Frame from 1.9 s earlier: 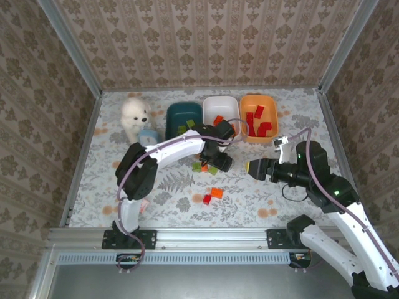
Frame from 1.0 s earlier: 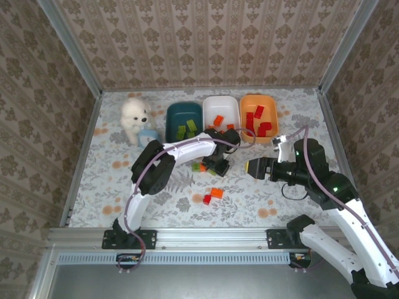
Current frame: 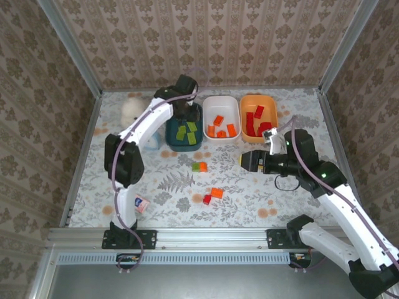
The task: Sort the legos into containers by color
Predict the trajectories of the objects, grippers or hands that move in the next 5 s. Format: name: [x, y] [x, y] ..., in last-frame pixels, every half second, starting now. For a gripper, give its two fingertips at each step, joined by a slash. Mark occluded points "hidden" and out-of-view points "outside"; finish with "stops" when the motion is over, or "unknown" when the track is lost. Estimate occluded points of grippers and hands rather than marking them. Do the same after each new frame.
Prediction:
robot's left gripper: [187, 119]/[193, 119] [174, 118]/[180, 117] [177, 120]/[185, 119] [175, 117]/[188, 115] [174, 133]/[192, 131] [156, 160]/[172, 160] [157, 162]/[173, 162] [159, 162]/[174, 163] [170, 163]/[184, 163] [179, 150]/[194, 150] [179, 146]/[194, 144]
robot's right gripper: [239, 160]/[250, 161] [230, 158]/[242, 159] [229, 157]/[242, 158] [224, 169]/[238, 166] [211, 185]/[229, 183] [208, 189]/[226, 192] [209, 190]/[223, 193] [210, 190]/[221, 193] [212, 161]/[223, 164] [215, 118]/[224, 121] [220, 108]/[228, 113]

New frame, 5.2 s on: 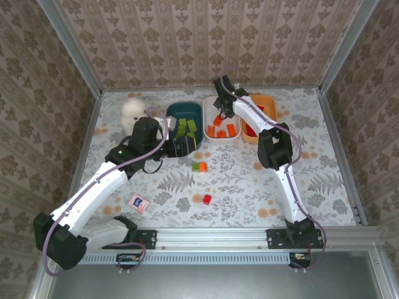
robot's left gripper: [179, 146]/[194, 144] [179, 144]/[194, 142] [172, 152]/[188, 146] [184, 175]/[195, 162] [194, 169]/[199, 155] [193, 173]/[198, 161] [193, 174]/[197, 163] [193, 175]/[195, 167] [192, 171]/[193, 165] [176, 144]/[178, 137] [174, 116]/[178, 112]
robot's right gripper: [221, 105]/[228, 111] [221, 110]/[229, 117] [217, 102]/[229, 111] [214, 118]/[229, 121] [231, 163]/[243, 160] [234, 170]/[247, 166] [234, 170]/[247, 166] [234, 170]/[247, 166] [234, 170]/[247, 167] [232, 166]/[246, 162] [227, 159]/[240, 157]

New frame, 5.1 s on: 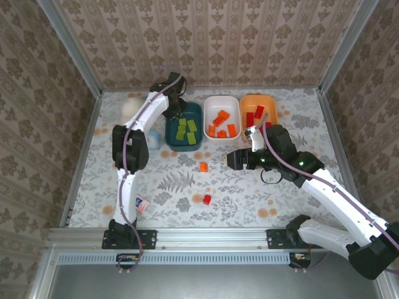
robot's left gripper: [174, 117]/[178, 113] [173, 122]/[179, 120] [172, 125]/[177, 123] [171, 124]/[177, 123] [173, 119]/[183, 116] [159, 117]/[174, 110] [146, 156]/[162, 150] [145, 158]/[159, 152] [147, 159]/[161, 153] [161, 152]/[174, 147] [196, 138]/[209, 134]
robot's right gripper: [226, 159]/[240, 157] [226, 159]/[240, 156] [227, 159]/[240, 156] [227, 159]/[241, 157] [229, 161]/[242, 159] [216, 188]/[229, 180] [204, 208]/[215, 195] [206, 207]/[213, 195] [206, 205]/[211, 198] [217, 169]/[223, 165] [256, 117]/[263, 117]

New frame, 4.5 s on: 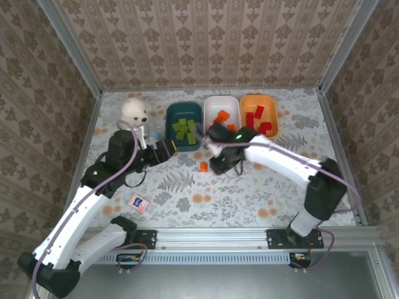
small orange lego brick: [203, 167] [203, 167] [203, 167] [203, 167] [203, 167] [203, 167] [203, 167] [203, 167] hidden [222, 126] [224, 125]
robot's left gripper: [160, 152]/[173, 147] [196, 138]/[209, 135] [200, 133]/[213, 130] [199, 134]/[212, 131] [182, 138]/[195, 133] [154, 154]/[168, 148] [154, 157]/[167, 151] [154, 157]/[167, 151] [156, 156]/[170, 150] [173, 138]/[185, 132] [174, 135]/[187, 129]
robot's right gripper: [216, 170]/[222, 167] [256, 117]/[263, 117] [257, 120]/[263, 120] [255, 120]/[266, 121] [239, 113]/[254, 113] [199, 169]/[214, 165] [199, 170]/[211, 168] [201, 169]/[208, 168] [206, 158]/[211, 157] [219, 117]/[223, 117] [225, 123]/[228, 123]

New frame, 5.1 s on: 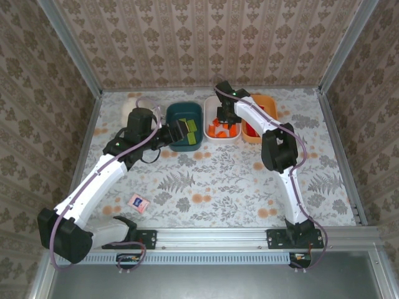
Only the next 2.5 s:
robot's left gripper: [174, 135]/[187, 129] [174, 135]/[187, 129] [169, 138]/[181, 133] [162, 161]/[180, 155] [129, 158]/[151, 148] [102, 162]/[124, 155]
robot's right gripper: [225, 122]/[228, 122] [220, 123]/[229, 123] [230, 110]/[244, 112] [249, 154]/[272, 154] [271, 143]/[297, 146] [280, 146]/[303, 150]

